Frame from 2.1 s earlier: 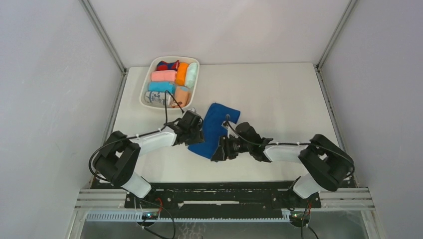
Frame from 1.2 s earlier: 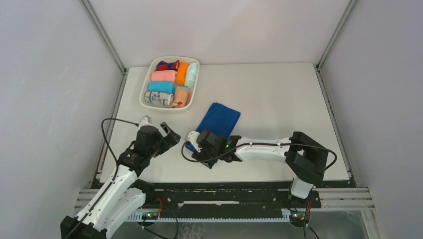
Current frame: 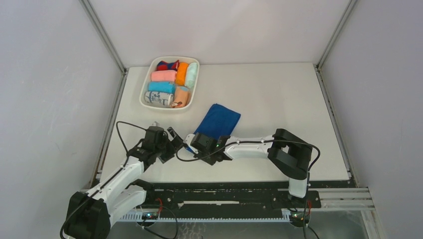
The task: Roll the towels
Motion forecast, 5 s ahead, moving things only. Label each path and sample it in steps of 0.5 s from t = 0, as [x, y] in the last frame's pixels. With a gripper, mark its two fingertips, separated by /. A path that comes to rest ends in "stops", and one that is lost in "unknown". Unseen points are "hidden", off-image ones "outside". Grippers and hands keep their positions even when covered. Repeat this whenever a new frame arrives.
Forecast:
robot's left gripper: [174, 154]/[187, 144] [181, 154]/[190, 144] [183, 155]/[188, 148] [185, 151]/[185, 151] [185, 150]/[185, 150] [184, 153]/[184, 153] [185, 152]/[185, 152] [184, 153]/[184, 153] [180, 148]/[184, 143] [178, 156]/[186, 146] [184, 155]/[190, 148]
robot's right gripper: [208, 159]/[209, 158] [205, 162]/[205, 162] [203, 161]/[203, 161] [203, 163]/[203, 162] [191, 163]/[195, 156] [194, 171]/[198, 164] [196, 170]/[200, 163] [200, 165]/[200, 165] [202, 161]/[202, 161] [205, 158]/[205, 158] [206, 157]/[206, 157]

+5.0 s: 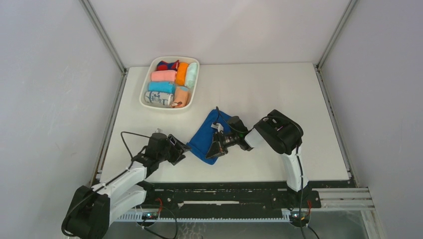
robot's right gripper: [206, 157]/[206, 157] [206, 157]/[206, 157] [205, 156]/[205, 156] [206, 156]/[206, 156] [199, 158]/[203, 155] [201, 163]/[205, 158] [202, 164]/[206, 157] [201, 164]/[205, 156] [202, 164]/[206, 156] stops

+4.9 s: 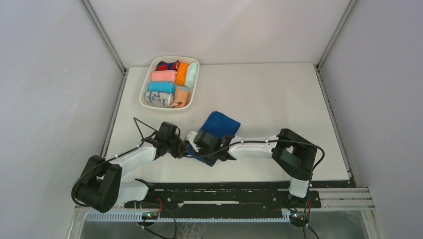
dark blue towel: [213, 139] [211, 142] [212, 142] [212, 142] [211, 142] stops
robot's left gripper: [189, 152]/[191, 150] [180, 155]/[188, 146] [185, 157]/[193, 147] [190, 155]/[194, 150] [188, 153]/[189, 152] [184, 157]/[185, 156] [184, 157]/[185, 156] [182, 157]/[188, 152] [178, 157]/[187, 147] [183, 156]/[190, 146] [187, 155]/[192, 149]
robot's right gripper: [205, 161]/[205, 161] [206, 163]/[206, 163] [208, 162]/[208, 162] [208, 162]/[208, 162] [202, 164]/[207, 160] [200, 172]/[204, 162] [198, 174]/[201, 166] [201, 166]/[201, 166] [203, 163]/[203, 163] [205, 159]/[206, 159] [206, 157]/[206, 158]

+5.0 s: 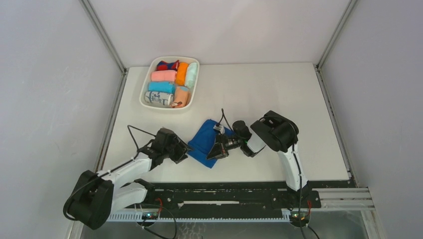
robot's left gripper: [187, 155]/[192, 149] [190, 151]/[192, 149] [189, 151]/[191, 149] [190, 152]/[192, 150] [185, 154]/[192, 148] [177, 152]/[186, 142] [182, 156]/[191, 146] [187, 154]/[195, 145] [190, 151]/[198, 144] stops
robot's right gripper: [206, 158]/[206, 158] [203, 152]/[207, 151] [200, 165]/[206, 154] [202, 168]/[205, 158] [204, 163]/[205, 160] [203, 162]/[204, 160] [204, 159]/[205, 159] [205, 157]/[206, 158] [205, 153]/[210, 151] [201, 160]/[209, 150] [205, 162]/[211, 152]

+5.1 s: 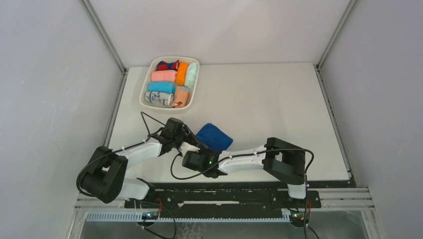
dark blue towel: [211, 143] [205, 145] [200, 148] [197, 152] stops
robot's left gripper: [193, 150]/[201, 143] [185, 155]/[194, 146] [175, 158]/[184, 145] [177, 161]/[185, 149] [180, 158]/[186, 151] [182, 155]/[186, 151] [182, 155]/[186, 151] [181, 156]/[187, 151] [172, 155]/[183, 143] [174, 159]/[184, 146] [186, 155]/[194, 143]
robot's right gripper: [206, 161]/[211, 152] [205, 158]/[207, 154] [199, 164]/[200, 161] [198, 165]/[200, 163] [198, 166]/[199, 165] [198, 167]/[203, 159] [196, 170]/[201, 158] [200, 170]/[202, 162] [198, 165]/[200, 161] [201, 161]/[203, 160] [204, 161]/[206, 162]

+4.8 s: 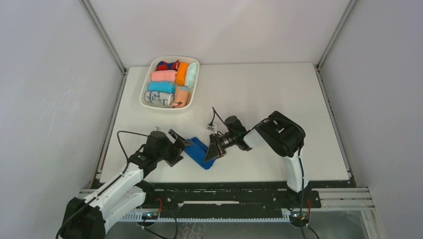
robot's left gripper: [183, 156]/[192, 144] [190, 155]/[198, 144] [195, 156]/[202, 146] [197, 154]/[200, 148] [195, 154]/[199, 149] [195, 154]/[199, 149] [195, 155]/[200, 149] [188, 156]/[196, 146] [186, 158]/[193, 148] [191, 155]/[197, 147] [192, 153]/[195, 150]
robot's right gripper: [204, 162]/[205, 162] [204, 161]/[206, 162] [205, 161]/[206, 162] [205, 159]/[208, 160] [206, 161]/[213, 154] [199, 166]/[206, 153] [201, 167]/[206, 156] [201, 162]/[205, 156] [198, 163]/[201, 158] [198, 164]/[201, 159] [201, 161]/[208, 153]

